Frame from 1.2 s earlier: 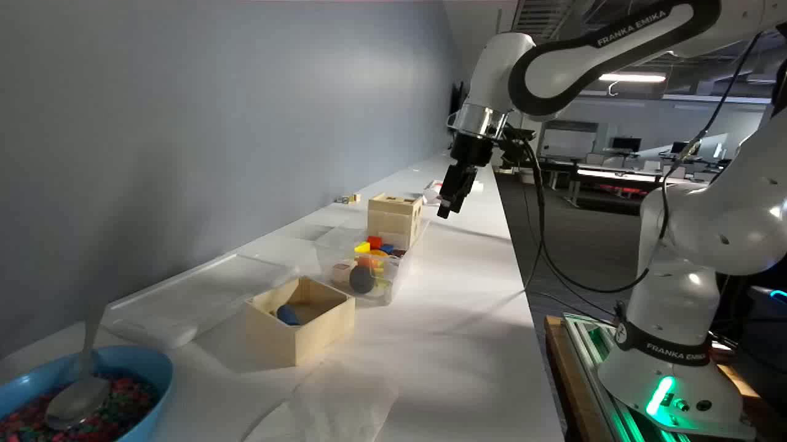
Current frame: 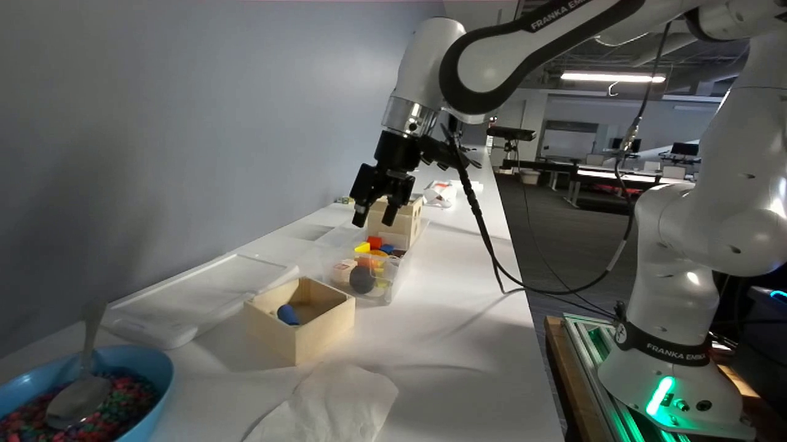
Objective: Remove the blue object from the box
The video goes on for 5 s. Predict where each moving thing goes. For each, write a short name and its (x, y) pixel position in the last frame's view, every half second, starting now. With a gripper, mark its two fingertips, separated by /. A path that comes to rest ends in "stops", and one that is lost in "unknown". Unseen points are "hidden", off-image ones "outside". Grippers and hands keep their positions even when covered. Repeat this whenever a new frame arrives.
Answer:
blue cylinder block: (289, 317) (289, 317) (289, 317) (289, 317) (289, 317) (289, 317) (289, 316) (290, 313) (286, 309) (289, 273) (326, 225)
gripper: (386, 223)/(359, 224) (382, 226)/(354, 227) (365, 246)/(331, 251) (336, 273)/(292, 280) (333, 279)/(286, 284) (335, 291)/(286, 290) (331, 314)/(283, 313) (305, 318)/(271, 317) (293, 317)/(275, 317) (293, 271)/(275, 269) (332, 216)/(317, 211)

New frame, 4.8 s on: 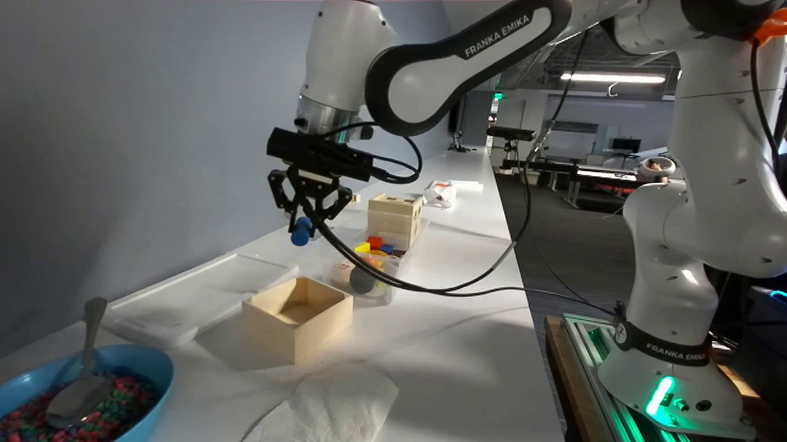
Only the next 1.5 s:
blue cylinder block: (301, 232) (362, 214) (379, 268) (379, 268)
gripper: (310, 233)/(292, 229) (369, 213)/(356, 208) (390, 225)/(360, 215) (369, 227)/(324, 216)

